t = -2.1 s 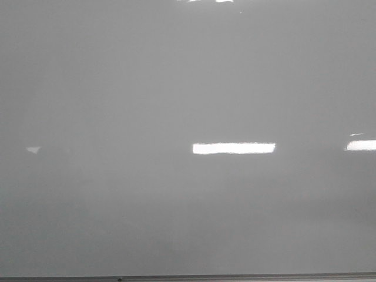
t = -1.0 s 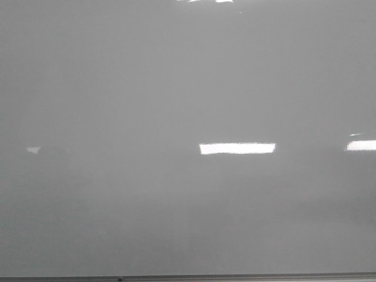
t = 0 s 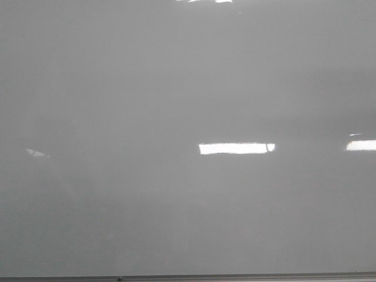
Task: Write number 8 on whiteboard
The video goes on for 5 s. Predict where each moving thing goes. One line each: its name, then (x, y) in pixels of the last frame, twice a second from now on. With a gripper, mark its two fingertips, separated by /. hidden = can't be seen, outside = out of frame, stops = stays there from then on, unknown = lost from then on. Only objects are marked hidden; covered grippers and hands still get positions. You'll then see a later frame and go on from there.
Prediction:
whiteboard marker with taped red magnet: hidden hidden hidden hidden hidden hidden hidden (73, 117) (95, 113) (93, 114) (91, 114)
robot's left gripper: outside outside outside outside outside outside outside (53, 130)/(50, 134) (76, 120)/(70, 125) (75, 120)/(69, 125) (73, 122)/(66, 127)
robot's right gripper: outside outside outside outside outside outside outside outside (167, 88)/(191, 83) (105, 111)/(128, 107) (104, 110)/(115, 109)

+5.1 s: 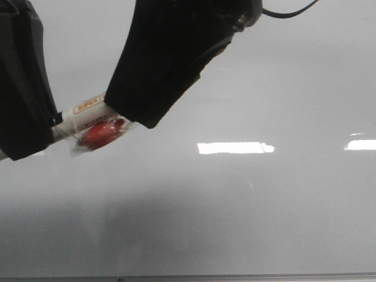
whiteboard marker with taped red magnet: (90, 115) (181, 95) (205, 50) (157, 73) (147, 83) (174, 123) (162, 157) (150, 111) (118, 88) (86, 65) (31, 48)
robot's left gripper: (74, 121)/(65, 128) (76, 95)/(67, 101) outside outside outside outside outside outside outside outside (24, 45)/(9, 64)
robot's right gripper: (103, 110)/(114, 109) (204, 86)/(209, 87) (227, 45)/(236, 48) (171, 71)/(182, 73) (158, 85)/(168, 86) (203, 122)/(212, 122) (160, 166)/(171, 164) (183, 103)/(194, 104) (150, 68)/(160, 70) (174, 22)/(177, 15) (43, 37)/(45, 22)

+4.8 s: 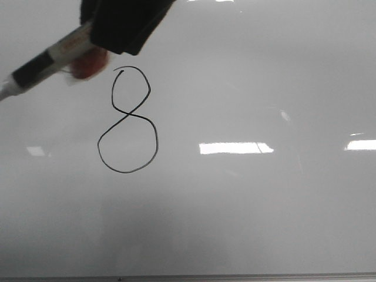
whiteboard marker with taped red magnet: (66, 52) (16, 48) (20, 59) (28, 74) hidden hidden hidden hidden hidden hidden hidden
robot's left gripper: (5, 24)/outside (26, 62)/(16, 76) (23, 67)/(18, 73) (33, 97)/(36, 100) outside outside outside/(8, 116) outside/(8, 98) outside outside outside
robot's right gripper: (91, 40)/(91, 27) (27, 36)/(29, 20) (18, 40)/(26, 10) outside outside outside stops

